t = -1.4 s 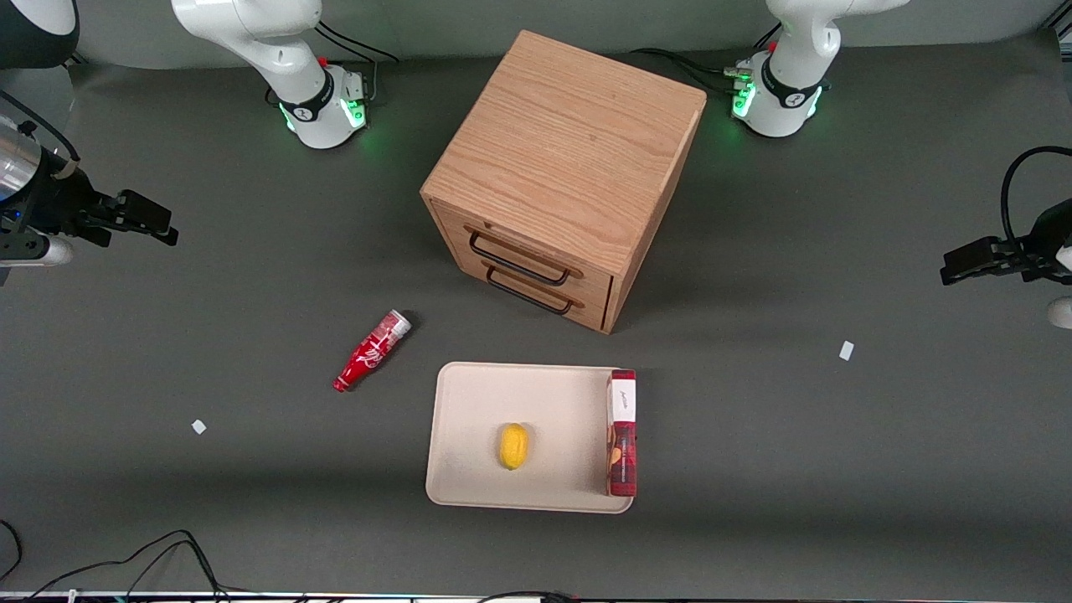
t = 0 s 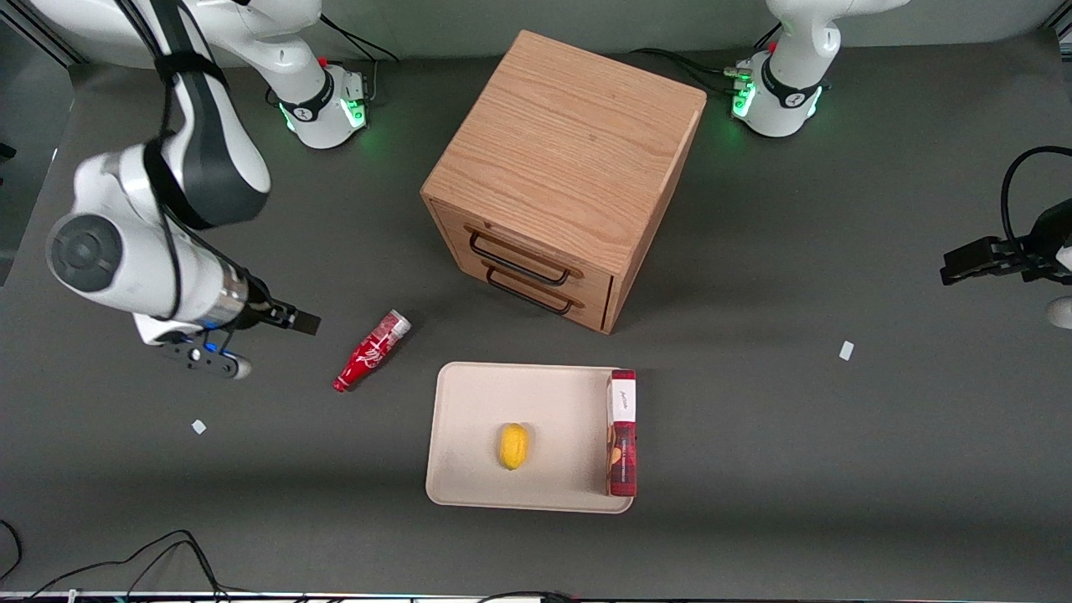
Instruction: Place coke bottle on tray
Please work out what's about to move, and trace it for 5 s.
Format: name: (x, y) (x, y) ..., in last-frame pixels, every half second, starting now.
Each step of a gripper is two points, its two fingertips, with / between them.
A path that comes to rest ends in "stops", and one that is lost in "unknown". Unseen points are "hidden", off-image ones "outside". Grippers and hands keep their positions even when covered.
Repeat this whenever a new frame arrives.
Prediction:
red coke bottle: (373, 350) (373, 350) (373, 350) (374, 350) (375, 351) (375, 360) (374, 375) (372, 390) (386, 406) (417, 423) (448, 439)
gripper: (266, 308)/(314, 324) (317, 325)/(356, 351) (350, 336)/(384, 363) (362, 335)/(392, 362) (372, 341)/(389, 357) (370, 343)/(388, 359) (333, 358)/(359, 368) (324, 375)/(355, 378) (404, 410)/(435, 408) (437, 435)/(464, 434) (446, 437)/(472, 436)

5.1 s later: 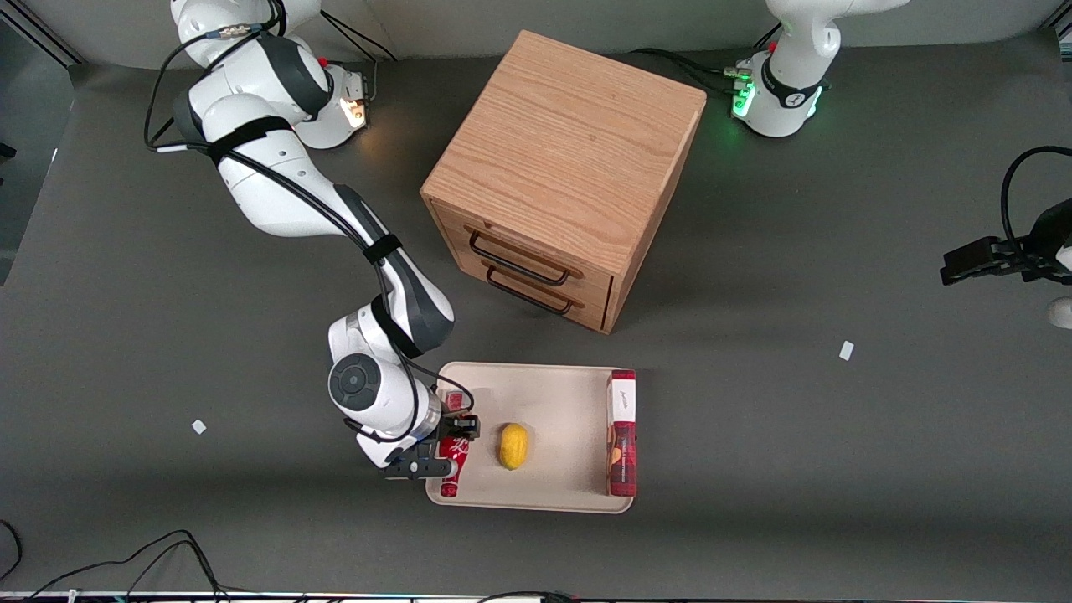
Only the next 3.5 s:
red coke bottle: (454, 442) (465, 449) (473, 449) stops
gripper: (447, 437)/(472, 436) (443, 445)/(483, 444) (442, 446)/(484, 445) (430, 455)/(475, 453) (373, 442)/(421, 441) (291, 381)/(342, 384) (207, 288)/(260, 291) (160, 233)/(214, 235)

